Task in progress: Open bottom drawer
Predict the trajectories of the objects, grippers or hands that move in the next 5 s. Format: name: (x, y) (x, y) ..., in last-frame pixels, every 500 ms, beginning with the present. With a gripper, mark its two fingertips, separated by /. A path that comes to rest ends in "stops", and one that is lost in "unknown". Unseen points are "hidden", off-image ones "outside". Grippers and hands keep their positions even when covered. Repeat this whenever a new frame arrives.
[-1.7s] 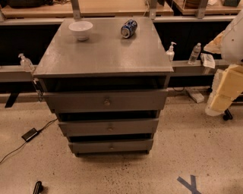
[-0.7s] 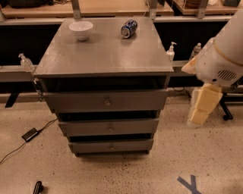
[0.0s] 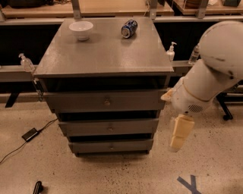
robot gripper with yellow fingers: (161, 98)/(174, 150) (150, 115)/(160, 163) (146, 121)/(154, 166) (145, 123)/(152, 163) (140, 128)/(148, 163) (136, 133)/(143, 166) (134, 137)/(140, 167) (133, 140)/(139, 169) (132, 144)/(138, 172) (131, 147)/(138, 173) (132, 147)/(138, 174)

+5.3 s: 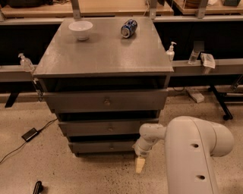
robot gripper with yellow fingers: (133, 146)/(138, 173) (133, 144)/(138, 171) (133, 141)/(137, 168) (132, 139)/(136, 166) (132, 137)/(136, 163) (131, 136)/(134, 161) (131, 136)/(133, 160) (131, 138)/(132, 154) (130, 142)/(131, 147) (130, 145)/(131, 149) (130, 147)/(131, 152)

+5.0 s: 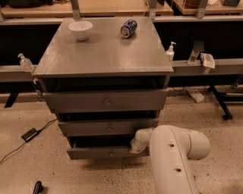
gray drawer with round knob: (110, 145) (110, 146) (110, 148) (110, 149) (110, 150) (110, 151) (110, 152) (110, 153) (110, 155) (111, 156) (111, 157)
robot gripper with yellow fingers: (130, 147)/(131, 152) (130, 149)/(131, 154) (130, 151)/(130, 156) (130, 154)/(130, 159) (129, 156)/(130, 161) (129, 157)/(130, 162) (129, 158)/(129, 164) (129, 160)/(129, 166) (129, 162)/(129, 168) (129, 164)/(130, 170) (129, 166)/(130, 172)

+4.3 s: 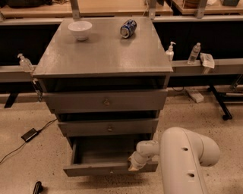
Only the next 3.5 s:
gray drawer with round knob: (110, 156) (111, 157) (111, 158) (111, 160) stops
robot gripper with yellow fingers: (129, 163)/(129, 169) (129, 165)/(130, 172) (129, 167)/(130, 174) (129, 169)/(129, 176) (129, 170)/(129, 177) (129, 171)/(129, 178) (129, 171)/(129, 178) (128, 165)/(132, 189)

